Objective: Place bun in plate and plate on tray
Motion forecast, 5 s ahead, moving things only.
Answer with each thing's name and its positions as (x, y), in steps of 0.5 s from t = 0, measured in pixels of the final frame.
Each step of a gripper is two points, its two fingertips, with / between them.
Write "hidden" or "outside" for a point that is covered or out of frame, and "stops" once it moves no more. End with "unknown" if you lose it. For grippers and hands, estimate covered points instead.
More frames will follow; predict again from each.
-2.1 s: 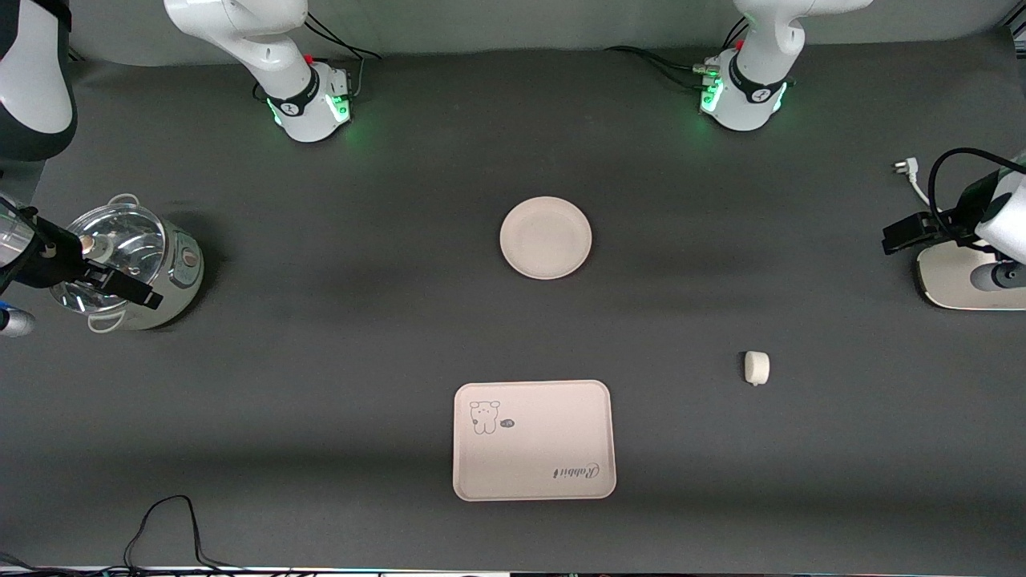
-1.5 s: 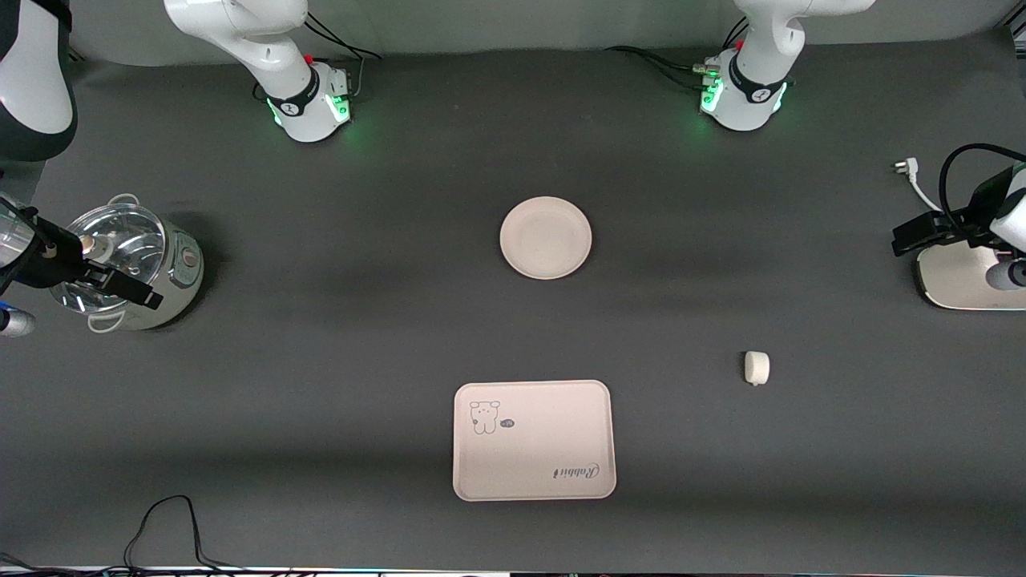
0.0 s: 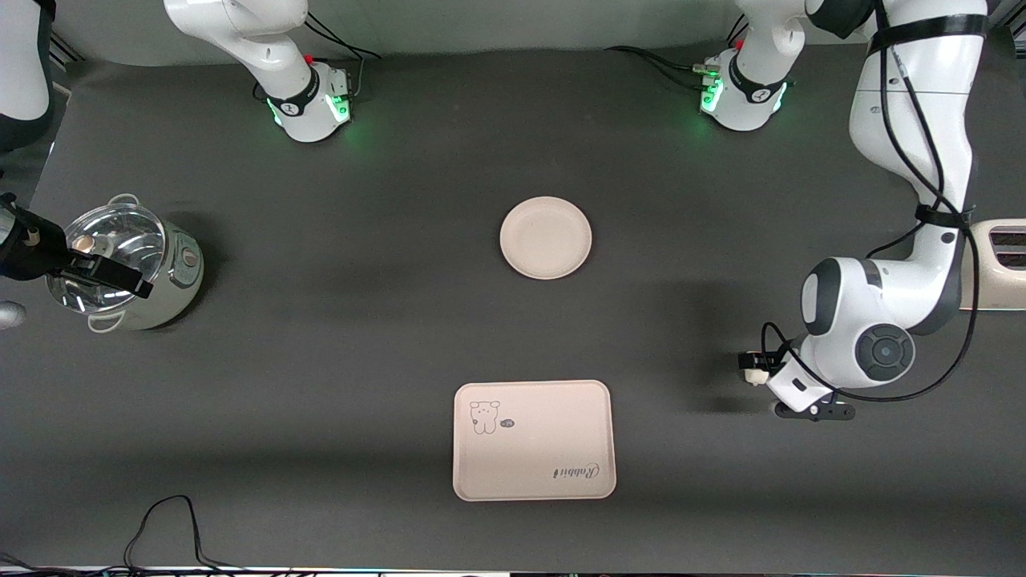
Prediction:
small white bun: (757, 369) (757, 369) (757, 370) (758, 371) (772, 367) (823, 325) (794, 300) hidden hidden hidden hidden
robot's left gripper: (749, 363)/(795, 364) (737, 357)/(781, 358) (738, 361)/(780, 362) (754, 365)/(764, 365) (766, 364)/(774, 365) (818, 319)/(829, 319) (780, 289)/(794, 288) (644, 255)/(656, 253) (561, 236)/(571, 234) (536, 224)/(546, 222) (537, 229)/(552, 227)
robot's right gripper: (97, 280)/(147, 291) (90, 265)/(140, 276) (91, 265)/(141, 276) (96, 267)/(146, 277) (95, 279)/(145, 289) (105, 278)/(154, 288) (105, 267)/(155, 274) (124, 264)/(172, 271) (141, 268)/(188, 274) (149, 271)/(196, 278) (152, 273)/(199, 279)

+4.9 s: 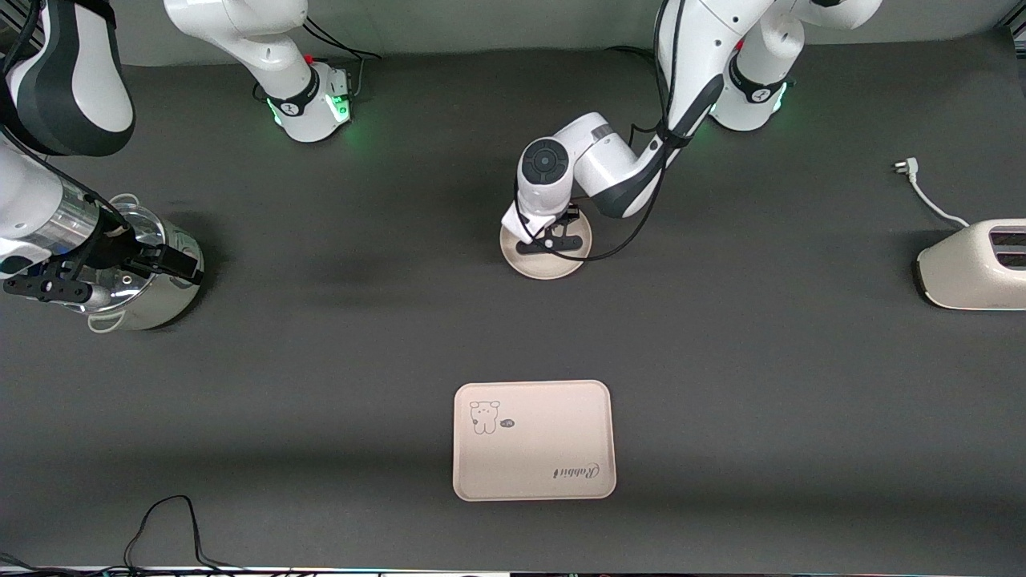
small white bun: hidden hidden (547, 234) (547, 234) (547, 234) (547, 234) (547, 234) (551, 239) (557, 247) (552, 285) (529, 363)
round beige plate: (545, 237) (545, 237) (545, 237) (545, 237) (545, 237) (545, 237) (545, 237) (549, 242) (555, 250) (550, 288) (524, 370)
robot's left gripper: (540, 228)/(551, 227) (528, 231)/(559, 228) (571, 262)/(617, 253) (732, 287)/(788, 277) (850, 270)/(912, 260) (878, 250)/(942, 238) (888, 250)/(952, 237) (895, 252)/(960, 240) (907, 253)/(972, 239) (902, 254)/(967, 241) (898, 251)/(964, 239)
robot's right gripper: (152, 273)/(198, 279) (158, 272)/(205, 278) (205, 278)/(253, 279) (278, 284)/(325, 285) (360, 293)/(405, 294) (444, 266)/(485, 266) (477, 246)/(514, 246) (494, 241)/(513, 241) (510, 247)/(512, 247) (506, 276)/(508, 276) (466, 362)/(468, 362)

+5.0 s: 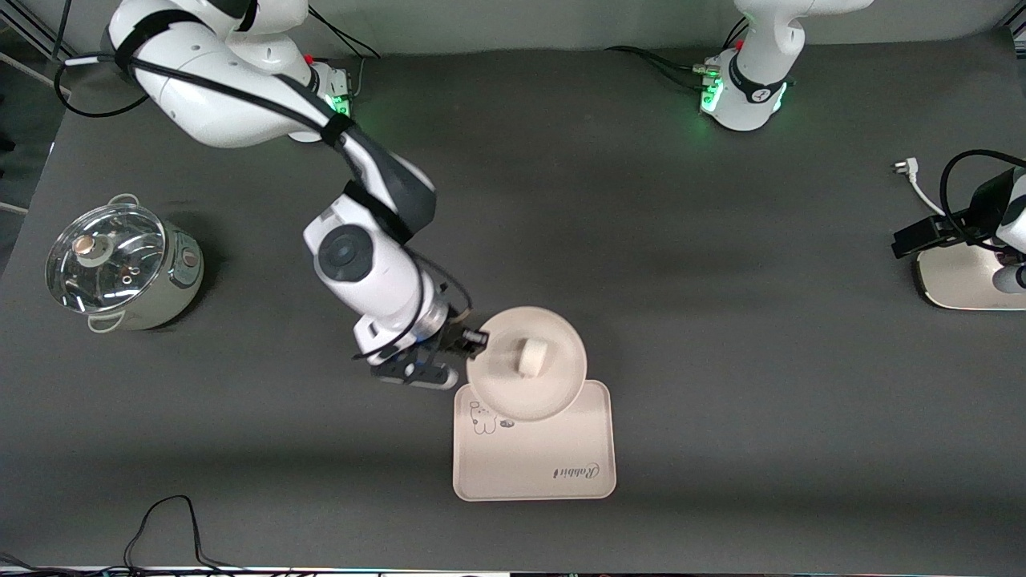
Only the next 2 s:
small white bun: (531, 357) (504, 432) (510, 439) (523, 452) (529, 460)
round beige plate: (526, 364) (496, 441) (504, 446) stops
robot's right gripper: (470, 354)/(473, 354) (444, 429)/(446, 429) (459, 431)/(461, 431) (424, 429)/(459, 434) (302, 386)/(355, 393)

